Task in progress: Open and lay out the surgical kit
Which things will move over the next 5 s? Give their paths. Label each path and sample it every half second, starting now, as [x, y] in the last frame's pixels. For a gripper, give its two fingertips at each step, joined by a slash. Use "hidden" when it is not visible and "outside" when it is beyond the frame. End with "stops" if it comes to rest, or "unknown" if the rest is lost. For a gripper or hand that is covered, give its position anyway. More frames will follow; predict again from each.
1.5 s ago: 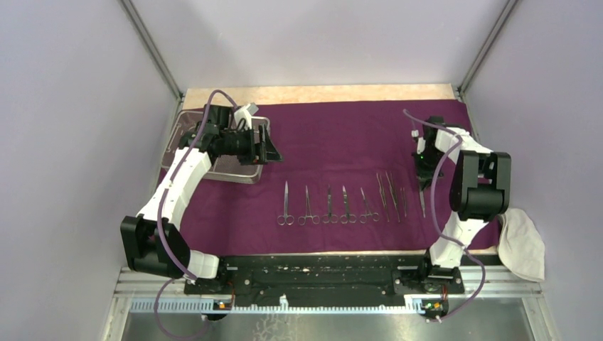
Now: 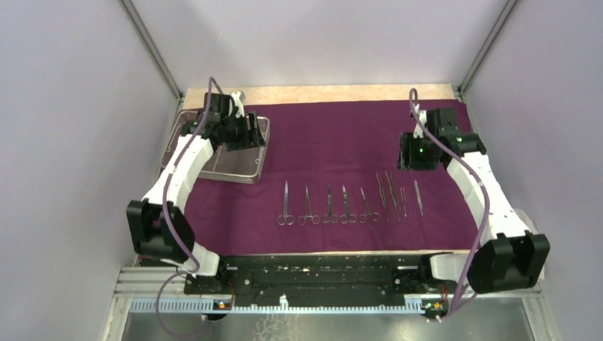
slim steel scalpel handle: hidden hidden [232, 136] [232, 138] [232, 141] [232, 142] [232, 142] [231, 143] [226, 149] [254, 145] [283, 142]
robot's left gripper: [247, 147]/[264, 144] [238, 140]/[251, 135] [241, 120]/[243, 118] [242, 130]/[245, 127] [233, 139]/[237, 136] [219, 139]/[230, 130] [223, 147]/[231, 139] [223, 147]/[226, 143] [222, 147]/[223, 146] [222, 138]/[222, 138] [281, 134]/[281, 134]
robot's right gripper: [399, 167]/[413, 167] [386, 182]/[400, 181] [387, 182]/[401, 181] [389, 181]/[403, 180] [389, 179]/[403, 178] [388, 178]/[402, 177] [388, 178]/[402, 177] [388, 178]/[402, 177] [388, 177]/[402, 177] [380, 165]/[396, 166] [342, 148]/[350, 152]

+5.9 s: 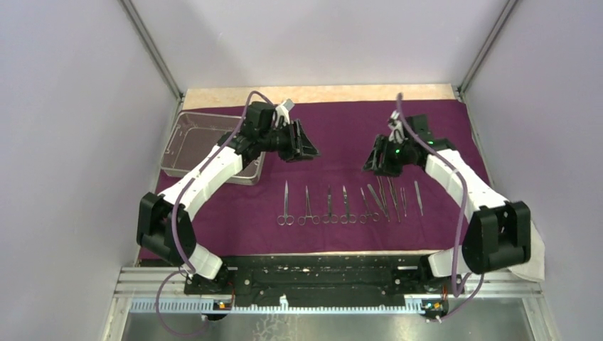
robot's right gripper: [362, 170]/[373, 173] [371, 195]/[379, 193] [373, 195]/[377, 194] stops

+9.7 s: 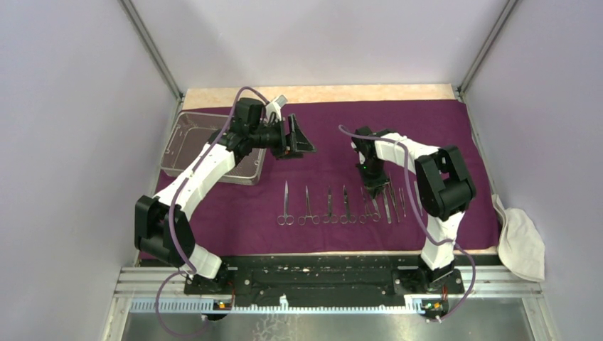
slim steel scalpel handle: [374, 201] [374, 200] [374, 200] [375, 200] [377, 200] [377, 199] [378, 199] [377, 197] [376, 195] [374, 190] [370, 182]
robot's left gripper: [304, 155]/[316, 149] [303, 155]/[316, 149] [303, 156]/[316, 150] [301, 156]/[314, 153] [294, 157]/[307, 156] [293, 158]/[306, 156] stops
robot's right gripper: [373, 197]/[373, 197] [373, 196]/[373, 196] [375, 191]/[375, 191] [372, 196]/[378, 195] [378, 208]/[382, 207] [379, 210]/[381, 209] [380, 210]/[381, 210] [380, 207]/[380, 207] [378, 206]/[378, 206] [379, 207]/[379, 207] [380, 192]/[380, 192]

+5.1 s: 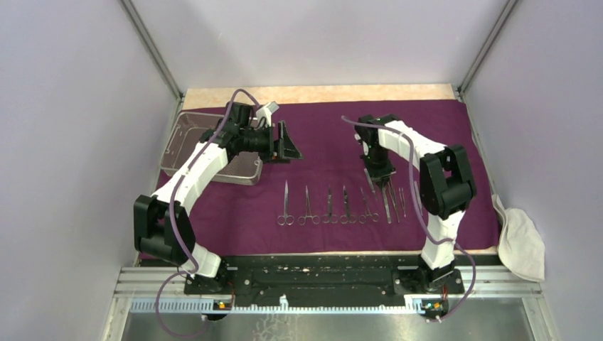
robot's right gripper: [382, 189]/[382, 189] [372, 191]/[376, 190] [372, 198]/[375, 197] [374, 198]/[377, 198] [376, 198]/[377, 197] [379, 197]/[379, 197] [381, 191]/[381, 191] [381, 189]/[381, 189] [366, 177]/[373, 175] [372, 179]/[374, 178] [372, 179]/[375, 179]

